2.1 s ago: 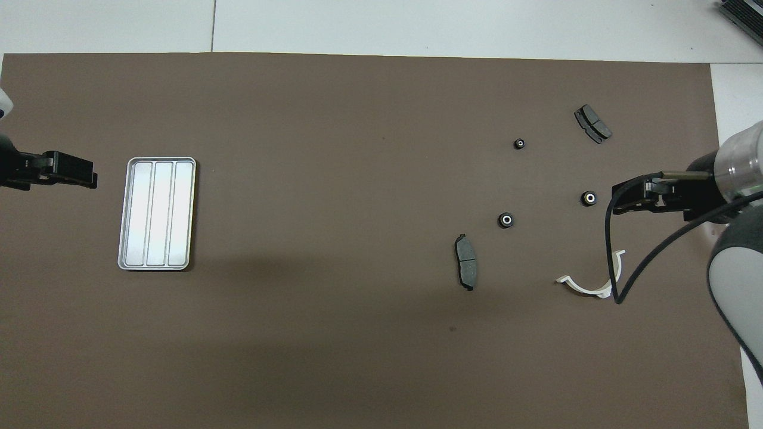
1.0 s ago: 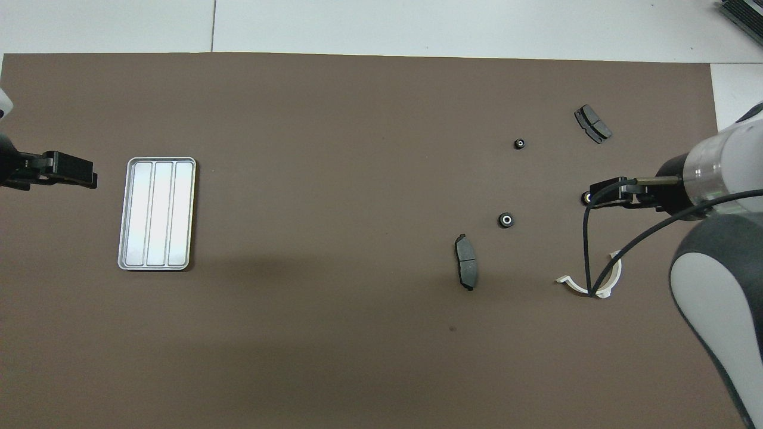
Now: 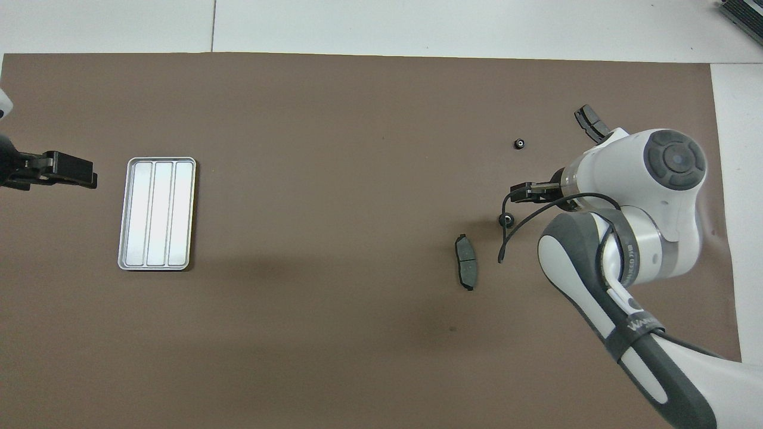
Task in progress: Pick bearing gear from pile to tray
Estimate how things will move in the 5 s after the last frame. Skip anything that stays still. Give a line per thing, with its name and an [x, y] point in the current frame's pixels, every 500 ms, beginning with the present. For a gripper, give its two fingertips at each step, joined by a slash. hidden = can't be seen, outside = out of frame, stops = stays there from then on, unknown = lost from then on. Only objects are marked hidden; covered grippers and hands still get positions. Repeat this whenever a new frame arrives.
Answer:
black bearing gear: [505, 220] hidden hidden hidden hidden hidden hidden hidden [331, 247] stops
robot's left gripper: [89, 180]/[25, 182] [89, 180]/[25, 182] [89, 180]/[25, 182] [89, 180]/[25, 182] [89, 180]/[25, 182] [89, 180]/[25, 182] [88, 179]/[24, 182] [81, 179]/[16, 182] [108, 175]/[45, 178] [247, 181]/[189, 186] [315, 201]/[266, 205]
robot's right gripper: [557, 199]/[513, 199] [532, 211]/[493, 213] [514, 218]/[486, 220] [508, 214]/[493, 214] [448, 209]/[432, 208] [362, 225]/[346, 224] [339, 240]/[323, 240] [352, 239]/[317, 236] [426, 202]/[382, 196] [514, 190]/[470, 188] [584, 181]/[541, 186]

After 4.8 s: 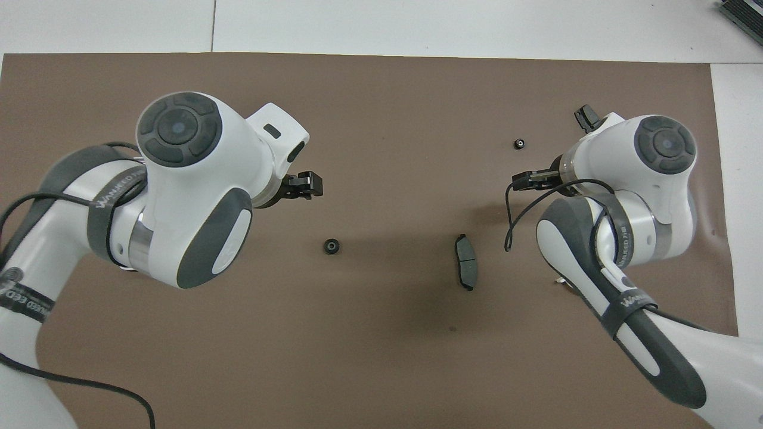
black bearing gear: [331, 247] [331, 247] [331, 247] hidden hidden hidden hidden [212, 187] [158, 200] [146, 217] [147, 220]
black bearing gear: hidden hidden [589, 198] [586, 197] [580, 195] [560, 189] hidden hidden hidden hidden [335, 242]
robot's left gripper: [304, 191]/[252, 195] [331, 212]/[285, 216] [351, 233]/[310, 237] [349, 235]/[315, 238] [346, 239]/[317, 241] [340, 241]/[323, 242] [329, 231]/[314, 232] [242, 181]/[226, 183] [163, 192]/[147, 192] [152, 214]/[125, 215] [185, 189]/[145, 190]
robot's right gripper: [563, 182]/[520, 185] [603, 185]/[562, 190] [607, 190]/[567, 195] [599, 194]/[568, 197] [588, 195]/[574, 197] [560, 179]/[545, 181] [489, 184]/[473, 183] [400, 220]/[383, 218] [342, 235]/[326, 234] [343, 237]/[326, 236] [366, 221]/[324, 216]

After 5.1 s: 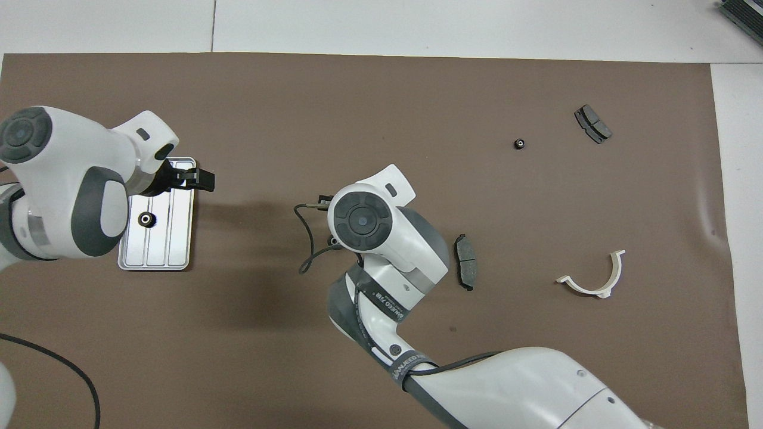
black bearing gear: [335, 242] [335, 242] [335, 242] [335, 242] hidden [308, 210] [254, 196] [190, 191] [170, 204] [170, 204] hidden
small black bearing gear: [519, 144] [519, 144] hidden hidden hidden hidden hidden hidden hidden hidden [330, 229]
robot's left gripper: [206, 184]/[167, 185] [316, 202]/[277, 204] [345, 222]/[310, 221] [349, 231]/[318, 229] [345, 235]/[323, 233] [337, 228]/[323, 227] [265, 177]/[250, 178] [179, 187]/[164, 188] [193, 188]/[158, 188] [249, 170]/[206, 173] [313, 180]/[274, 182]
robot's right gripper: [379, 208]/[336, 202] [448, 169]/[405, 163] [516, 150]/[474, 148] [547, 146]/[507, 146] [539, 145]/[509, 145] [526, 146]/[514, 146] [499, 143]/[489, 142] [405, 171]/[395, 170] [342, 216]/[331, 216] [346, 228]/[321, 226] [404, 204]/[359, 196]

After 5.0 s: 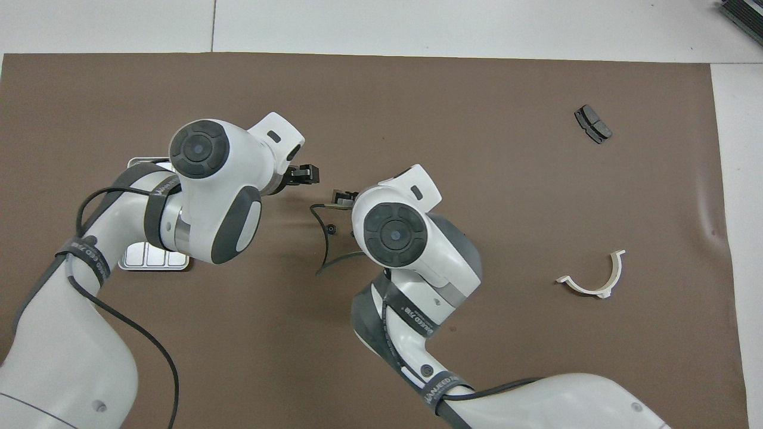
small black bearing gear: [330, 229] [330, 229] hidden hidden hidden [253, 193] [169, 209] [158, 229] [167, 238] stops
robot's left gripper: [310, 178]/[271, 181] [343, 217]/[312, 215] [341, 223]/[316, 221] [338, 224]/[324, 223] [331, 217]/[321, 216] [245, 170]/[234, 171] [159, 198]/[148, 197] [162, 227]/[145, 225] [163, 198]/[118, 193] [130, 166]/[75, 163] [110, 161]/[50, 160]
robot's right gripper: [400, 204]/[355, 196] [499, 209]/[452, 201] [597, 201]/[544, 194] [679, 189]/[617, 182] [690, 204]/[625, 199] stops

